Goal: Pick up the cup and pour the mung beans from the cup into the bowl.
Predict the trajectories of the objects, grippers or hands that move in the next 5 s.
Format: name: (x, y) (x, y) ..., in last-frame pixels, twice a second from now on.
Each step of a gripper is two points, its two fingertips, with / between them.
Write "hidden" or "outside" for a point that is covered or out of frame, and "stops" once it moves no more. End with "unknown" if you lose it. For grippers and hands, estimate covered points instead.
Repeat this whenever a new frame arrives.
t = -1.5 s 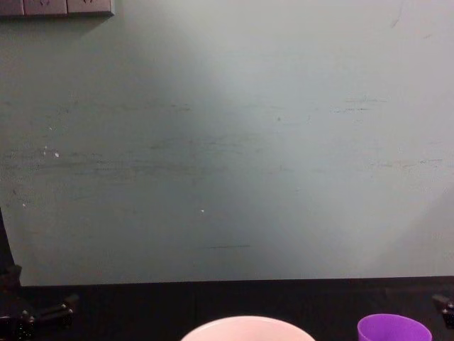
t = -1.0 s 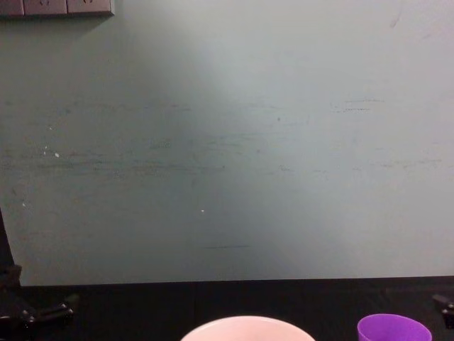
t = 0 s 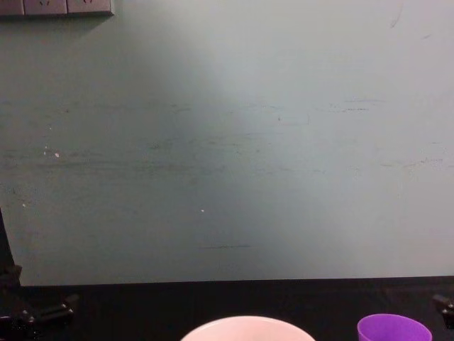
purple plastic cup: (394, 334) (394, 334) (394, 334) (394, 334) (394, 333) (394, 333) (393, 333) (395, 312) (398, 286) (400, 260) (402, 203)
right gripper: (435, 300)/(453, 280) outside outside (390, 340)/(436, 340) (370, 340)/(417, 329) (363, 340)/(407, 327) (361, 340)/(399, 328) (361, 313)/(397, 301) (361, 277)/(397, 266) (361, 242)/(397, 231) (362, 183)/(398, 177)

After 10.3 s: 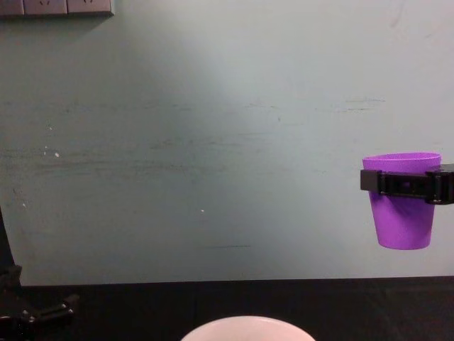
purple plastic cup: (402, 200) (402, 200) (402, 200) (402, 200) (390, 194) (350, 199) (333, 225) (322, 243) (317, 247) (314, 251) (310, 258)
right gripper: (362, 180)/(398, 173) (362, 180)/(398, 173) (362, 180)/(398, 173) (362, 180)/(398, 173) (351, 175)/(385, 168) (311, 185)/(341, 173) (294, 224)/(324, 193) (287, 258)/(318, 207) (289, 270)/(308, 211) (289, 277)/(299, 215) (289, 284)/(290, 222)

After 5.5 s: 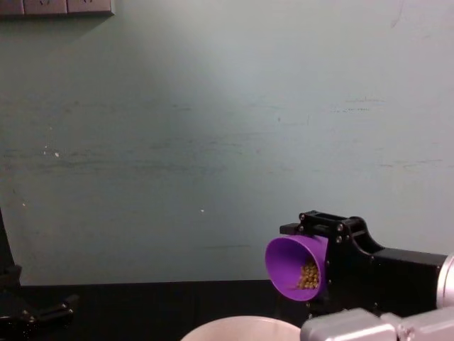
purple plastic cup: (305, 267) (304, 275) (305, 282) (308, 283) (310, 277) (312, 269) (336, 252) (357, 245) (365, 270) (364, 281) (370, 290)
mung beans: (310, 276) (300, 291) (298, 304) (298, 312) (298, 315) hidden hidden hidden hidden hidden hidden
right gripper: (289, 292)/(281, 229) (291, 301)/(274, 239) (293, 310)/(273, 250) (298, 312)/(273, 256) (303, 306)/(272, 256) (306, 294)/(272, 254) (317, 276)/(311, 225) (326, 265)/(349, 208) (329, 273)/(365, 233) (329, 277)/(369, 244) (336, 282)/(377, 256)

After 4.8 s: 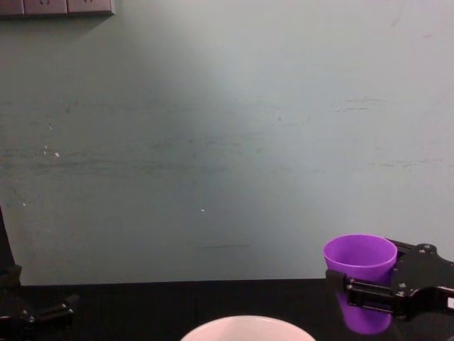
purple plastic cup: (362, 283) (381, 302) (377, 311) (372, 321) (369, 329) (369, 330) (370, 331) (375, 331) stops
right gripper: (328, 277)/(367, 246) (349, 290)/(392, 271) (345, 305)/(389, 284) (341, 321)/(386, 297) (338, 334)/(383, 307) (336, 336)/(381, 305) (334, 338)/(380, 304) (342, 312)/(379, 282) (365, 261)/(401, 239) (388, 240)/(430, 225) (402, 245)/(451, 234)

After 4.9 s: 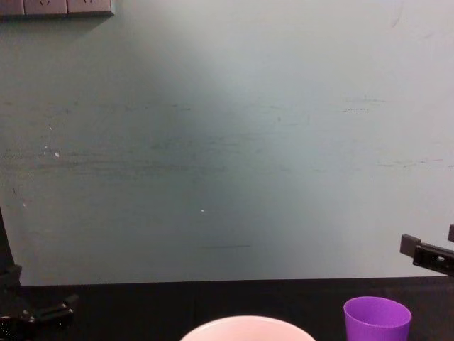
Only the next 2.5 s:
right gripper: (402, 244)/(450, 232) (403, 250)/(451, 239) (404, 256)/(452, 246) (404, 260)/(453, 250) stops

